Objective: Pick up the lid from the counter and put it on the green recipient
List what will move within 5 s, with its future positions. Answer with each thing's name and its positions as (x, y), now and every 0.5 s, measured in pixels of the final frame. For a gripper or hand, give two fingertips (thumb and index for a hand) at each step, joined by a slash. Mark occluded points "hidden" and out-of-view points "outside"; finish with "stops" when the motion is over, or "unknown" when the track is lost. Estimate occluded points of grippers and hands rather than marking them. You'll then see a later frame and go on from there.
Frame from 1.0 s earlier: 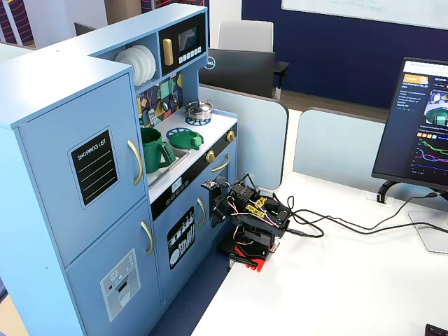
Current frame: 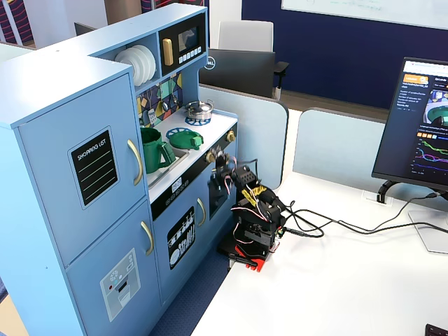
green lid: (186, 140) (186, 140) (186, 140) (185, 139) (177, 125) (162, 111) (152, 123) (148, 130) stops
black robot gripper: (211, 197)/(214, 195) (193, 146)/(198, 144) (186, 144)/(196, 139) (188, 143)/(193, 139) (183, 129)/(188, 125) (169, 114)/(176, 110) (158, 124)/(165, 119) (153, 131)/(161, 124) (151, 134)/(163, 123) (185, 178)/(190, 174) (211, 230)/(213, 227)
human hand: outside outside outside outside outside outside outside outside (366, 116)/(354, 113) (365, 117)/(355, 114) (384, 118)/(377, 116)

